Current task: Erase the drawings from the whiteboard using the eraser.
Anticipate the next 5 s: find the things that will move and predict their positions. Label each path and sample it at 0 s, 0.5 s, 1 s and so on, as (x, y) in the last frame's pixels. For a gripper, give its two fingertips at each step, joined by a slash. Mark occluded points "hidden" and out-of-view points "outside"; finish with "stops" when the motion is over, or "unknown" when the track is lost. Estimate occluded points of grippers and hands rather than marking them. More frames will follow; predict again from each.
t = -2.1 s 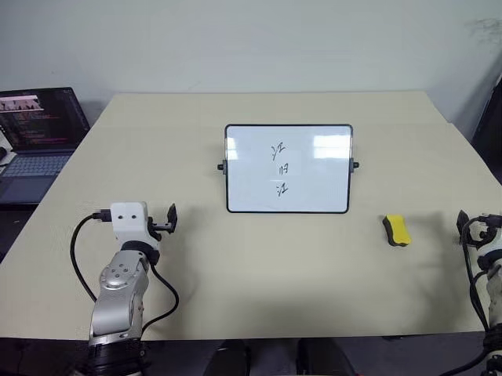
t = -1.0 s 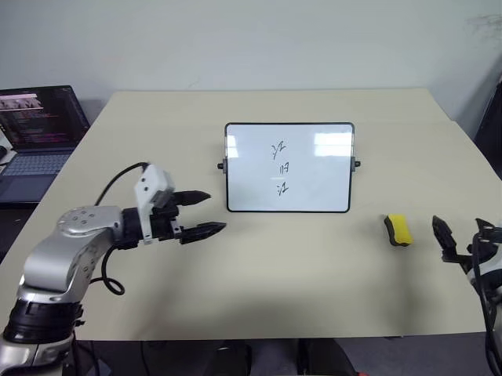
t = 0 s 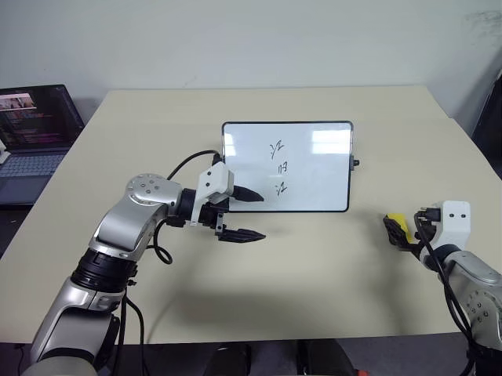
yellow and black eraser: (397, 230) (397, 230) (397, 230) (365, 198) (326, 166) (296, 146) (279, 139) (271, 141) (259, 163) (274, 151) (271, 147)
left gripper: (266, 237)/(264, 200) (267, 235)/(264, 198) (265, 234)/(262, 198) (253, 204)/(241, 172) (244, 183)/(226, 156) (241, 179)/(222, 155) (239, 178)/(219, 156) (233, 174)/(212, 154) (226, 170)/(204, 150) (229, 173)/(207, 154) (230, 172)/(208, 153)
right gripper: (384, 219)/(420, 211) (380, 216)/(416, 207) (384, 218)/(404, 215) (349, 190)/(368, 183) (310, 160)/(327, 150) (283, 143)/(299, 133) (268, 136)/(283, 126) (261, 139)/(276, 129) (249, 163)/(264, 151) (264, 150)/(278, 139) (261, 146)/(275, 136)

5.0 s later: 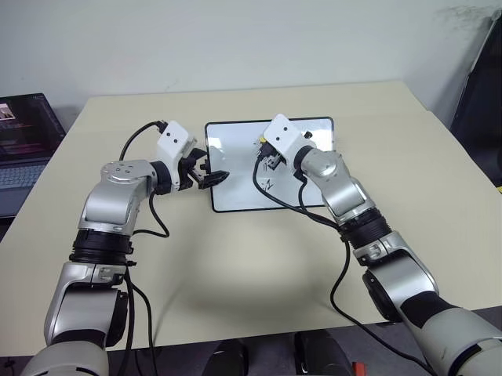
yellow and black eraser: (271, 147) (263, 161) (270, 151) (274, 146) (256, 167) (266, 161) (267, 157) (271, 146) (264, 156) (267, 153) (273, 142)
left gripper: (230, 172)/(208, 153) (232, 171)/(209, 150) (234, 170)/(211, 149) (236, 168)/(213, 147) (237, 168)/(215, 147) (234, 167)/(213, 146) (229, 164)/(208, 144) (224, 163)/(202, 144) stops
right gripper: (261, 146)/(275, 136) (253, 159)/(267, 148) (260, 150)/(275, 139) (264, 144)/(278, 133) (246, 165)/(260, 154) (256, 159)/(270, 148) (256, 155)/(271, 144) (261, 144)/(276, 133) (254, 154)/(268, 143) (257, 151)/(271, 141) (262, 140)/(277, 130)

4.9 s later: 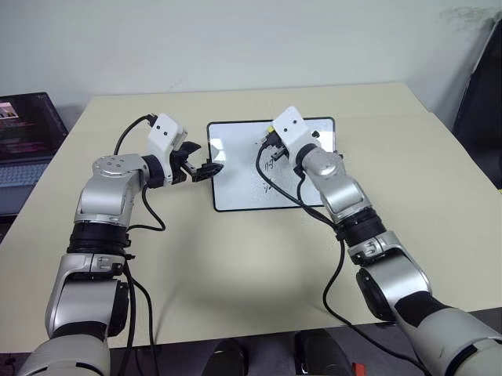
yellow and black eraser: (278, 139) (253, 156) (258, 153) (280, 154) (317, 199) (296, 155) (271, 164) (293, 146) (290, 153) (287, 159) (288, 170)
left gripper: (224, 165)/(202, 146) (224, 165)/(202, 146) (224, 169)/(203, 149) (226, 176)/(206, 156) (233, 187)/(215, 164) (232, 186)/(214, 163) (233, 186)/(214, 163) (231, 192)/(215, 169) (226, 191)/(208, 170) (220, 190)/(201, 170) (221, 190)/(202, 171)
right gripper: (267, 136)/(282, 126) (242, 154)/(257, 143) (247, 151)/(262, 140) (267, 153)/(283, 141) (301, 196)/(315, 185) (283, 151)/(296, 141) (259, 163)/(269, 151) (282, 146)/(291, 132) (278, 152)/(288, 139) (275, 159)/(285, 147) (275, 169)/(286, 157)

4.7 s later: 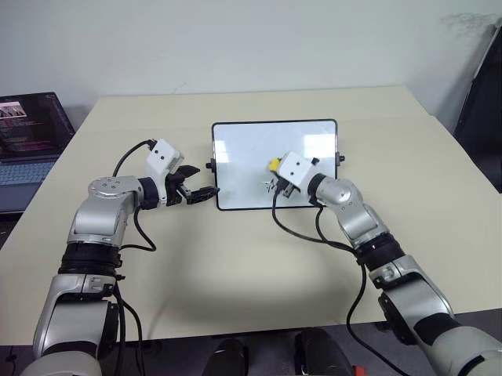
yellow and black eraser: (282, 171) (292, 170) (303, 178) (320, 218) (313, 208) (290, 173) (279, 179) (281, 176) (285, 156) (281, 192) (327, 206)
left gripper: (220, 190)/(201, 170) (222, 191)/(203, 171) (225, 195)/(206, 175) (233, 208)/(213, 187) (235, 209)/(214, 187) (238, 206)/(217, 183) (236, 201)/(215, 179) (231, 196)/(209, 176) (229, 199)/(208, 179) (234, 202)/(214, 181) (249, 219)/(239, 190)
right gripper: (271, 171)/(281, 158) (278, 169)/(290, 157) (288, 175)/(300, 165) (302, 213)/(317, 203) (297, 204)/(310, 193) (275, 170)/(284, 157) (264, 178)/(272, 166) (266, 176)/(273, 163) (271, 155)/(279, 142) (266, 191)/(272, 179) (313, 202)/(325, 194)

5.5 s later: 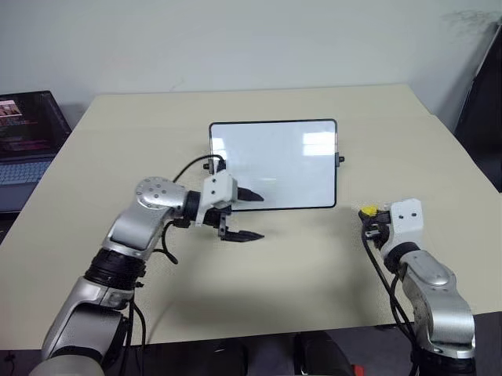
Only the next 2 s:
left gripper: (264, 237)/(264, 200) (286, 238)/(286, 204) (287, 238)/(284, 205) (257, 226)/(242, 202) (219, 213)/(189, 202)
right gripper: (359, 212)/(379, 209) (358, 209)/(378, 205) (355, 203)/(383, 197) (355, 211)/(395, 204) (362, 235)/(399, 228)

